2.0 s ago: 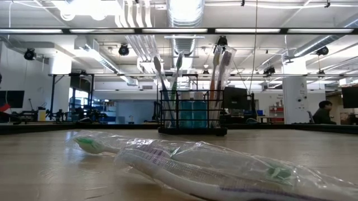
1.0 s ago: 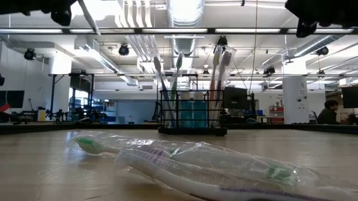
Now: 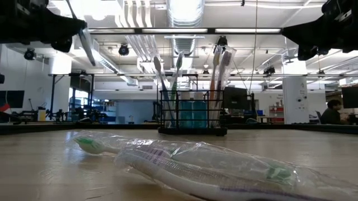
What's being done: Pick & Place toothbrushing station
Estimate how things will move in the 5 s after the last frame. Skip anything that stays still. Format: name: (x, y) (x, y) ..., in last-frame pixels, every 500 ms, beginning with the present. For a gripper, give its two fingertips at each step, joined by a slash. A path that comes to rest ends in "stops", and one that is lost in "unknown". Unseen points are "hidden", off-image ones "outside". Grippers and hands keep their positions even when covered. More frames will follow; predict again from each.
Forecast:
wrapped blue toothbrush: (80, 28) (80, 34) (83, 31) (101, 25) (130, 31) (155, 42) (164, 49) (171, 58) (174, 67) (175, 74) (175, 80)
robot's left gripper: (85, 29)/(85, 28) (86, 37)/(85, 37) (87, 33)/(87, 33) (107, 24)/(106, 23) (133, 22)/(132, 21) (169, 38)/(169, 38) (177, 41)/(177, 40) (175, 52)/(175, 52) (180, 67)/(180, 67) (179, 76)/(180, 76) (178, 82)/(178, 82)
robot's right gripper: (283, 31)/(282, 32) (282, 44)/(281, 45) stops

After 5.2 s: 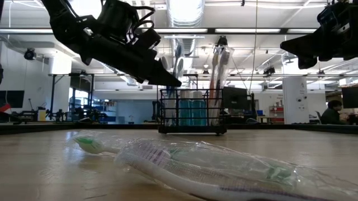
robot's left gripper: (178, 82)/(179, 82) (176, 64)/(178, 62) (174, 60)/(176, 57) (150, 19)/(149, 14) outside (93, 33)/(92, 32) (89, 52)/(89, 52) (89, 53)/(88, 53) (88, 58)/(87, 58) stops
robot's right gripper: (281, 45)/(280, 46) (281, 45)/(280, 46) (281, 45)/(280, 46) (281, 45)/(280, 46) (281, 45)/(280, 46) (281, 45)/(280, 46) (281, 45)/(280, 46) (281, 30)/(280, 31) (258, 34)/(258, 35) (226, 10)/(226, 11) outside/(191, 0)

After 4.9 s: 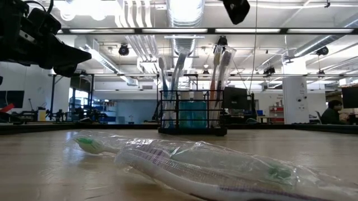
wrapped green toothbrush: (180, 156) (180, 156) (180, 156) (180, 156) (180, 156) (182, 156) (185, 155) (150, 95) hidden hidden hidden
robot's left gripper: (88, 60)/(88, 60) (88, 58)/(88, 57) (88, 59)/(87, 59) (87, 61)/(87, 61) (86, 61)/(85, 61) (85, 63)/(85, 63) (85, 64)/(85, 64) (85, 65)/(85, 65) (88, 67)/(87, 67) stops
robot's right gripper: outside (135, 9)/(136, 11) (115, 73)/(119, 75) (104, 112)/(119, 114) (108, 120)/(135, 123) (123, 168)/(154, 162) (134, 161)/(140, 158) (119, 71)/(120, 71) outside outside outside

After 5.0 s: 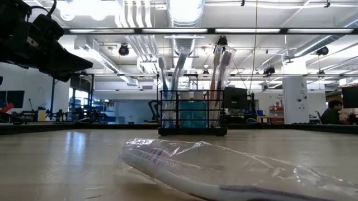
wrapped green toothbrush: hidden (293, 2) (291, 16) (288, 18) (279, 2) (249, 3) (211, 10) (188, 7) (175, 26) (163, 52) (166, 64)
robot's left gripper: (88, 68)/(88, 68) (91, 59)/(91, 59) (93, 51)/(93, 51) (92, 54)/(92, 54) stops
robot's right gripper: outside outside outside (286, 5)/(286, 5) outside outside outside outside outside (154, 29)/(154, 29) (167, 42)/(167, 42)

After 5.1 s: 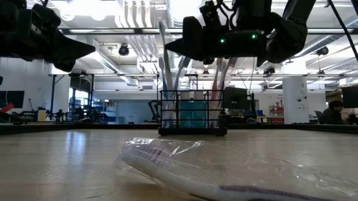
wrapped green toothbrush: (167, 66) (161, 75) (161, 74) (161, 73) (161, 73) (161, 73) (161, 73) (161, 75) (161, 78) (165, 88) (166, 90)
robot's left gripper: (93, 53)/(92, 52) (95, 36)/(95, 35) (113, 40)/(110, 36) (135, 34)/(135, 31) (149, 43)/(148, 39) (156, 44)/(156, 42) (159, 45)/(159, 45) (159, 44)/(159, 44) (157, 54)/(157, 54) (162, 67)/(162, 67) (167, 71)/(167, 71)
robot's right gripper: (167, 46)/(167, 46) (158, 57)/(158, 57) (158, 54)/(158, 54) (158, 53)/(158, 53) (157, 52)/(158, 53) (157, 53)/(158, 53) (158, 54)/(158, 54) (159, 44)/(161, 45) (159, 30)/(163, 34) (161, 18)/(165, 23) (162, 13)/(165, 18)

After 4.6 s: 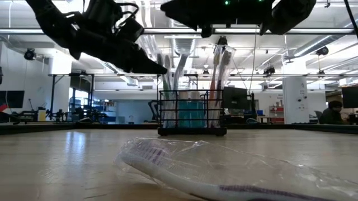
robot's left gripper: (165, 69)/(165, 69) (167, 67)/(167, 67) (167, 60)/(167, 59) (160, 39)/(159, 37) (108, 9)/(105, 5) (87, 17)/(87, 17) (87, 28)/(87, 28) (88, 38)/(88, 38) (87, 57)/(87, 57) stops
robot's right gripper: (162, 10)/(166, 15) (162, 12)/(166, 17) (162, 15)/(165, 18) (162, 15)/(166, 19) outside outside outside (276, 19)/(276, 19) (270, 37)/(270, 37) (269, 39)/(269, 39) (269, 43)/(269, 43)

